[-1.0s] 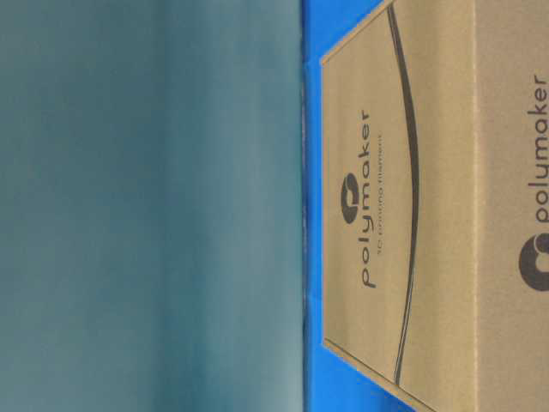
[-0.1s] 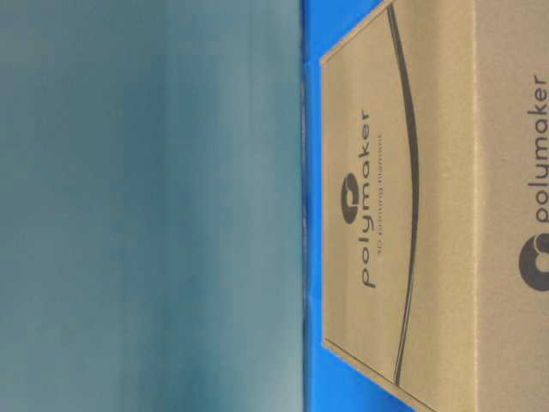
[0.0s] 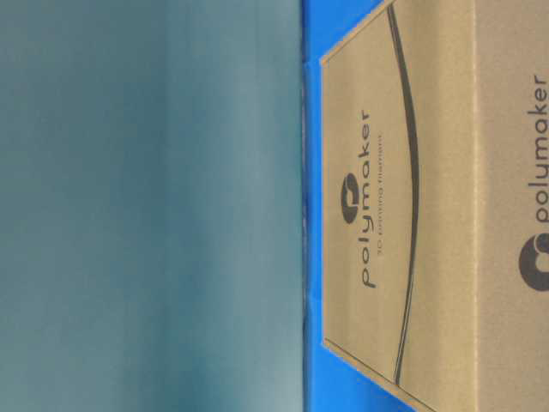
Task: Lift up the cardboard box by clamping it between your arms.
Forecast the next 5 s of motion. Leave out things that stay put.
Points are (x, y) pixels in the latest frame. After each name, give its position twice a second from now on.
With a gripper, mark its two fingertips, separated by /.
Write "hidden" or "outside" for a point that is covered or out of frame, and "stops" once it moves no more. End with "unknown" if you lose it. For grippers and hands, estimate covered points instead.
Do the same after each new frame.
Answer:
brown cardboard box: (446, 204) (446, 204) (446, 204) (447, 200) (446, 205) (406, 208) (230, 204) (105, 200) (2, 197) (13, 195) (88, 200)
left gripper: outside outside (395, 407)/(395, 410) (400, 377)/(400, 386) (400, 373)/(400, 384) (363, 379)/(363, 389) (236, 386)/(236, 397) outside outside outside outside
right gripper: outside outside outside (405, 15)/(405, 6) (405, 23)/(405, 14) (365, 24)/(365, 15) (223, 14)/(223, 4) outside outside outside outside

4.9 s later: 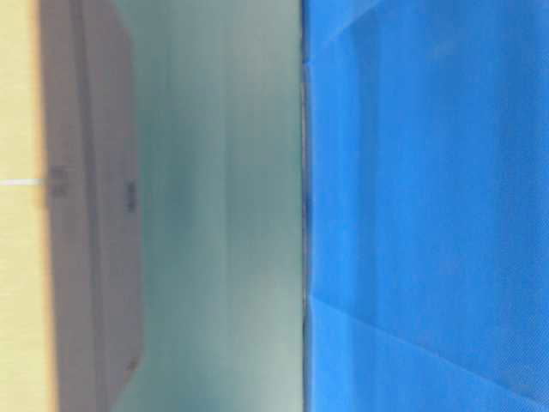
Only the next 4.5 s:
brown cardboard box: (65, 199) (204, 203) (388, 206) (436, 202) (443, 201) (442, 204) (435, 206) (445, 200) stops
left gripper: outside (172, 364)/(172, 378) (315, 373)/(315, 385) (383, 368)/(383, 379) (392, 369)/(392, 379) (395, 372)/(395, 382) (390, 374)/(390, 385) (396, 389)/(395, 397) outside outside
right gripper: outside (189, 10)/(189, 2) (318, 19)/(318, 9) (383, 23)/(383, 13) (391, 24)/(391, 14) (392, 27)/(392, 17) (374, 26)/(374, 16) (379, 2)/(379, 0) outside outside

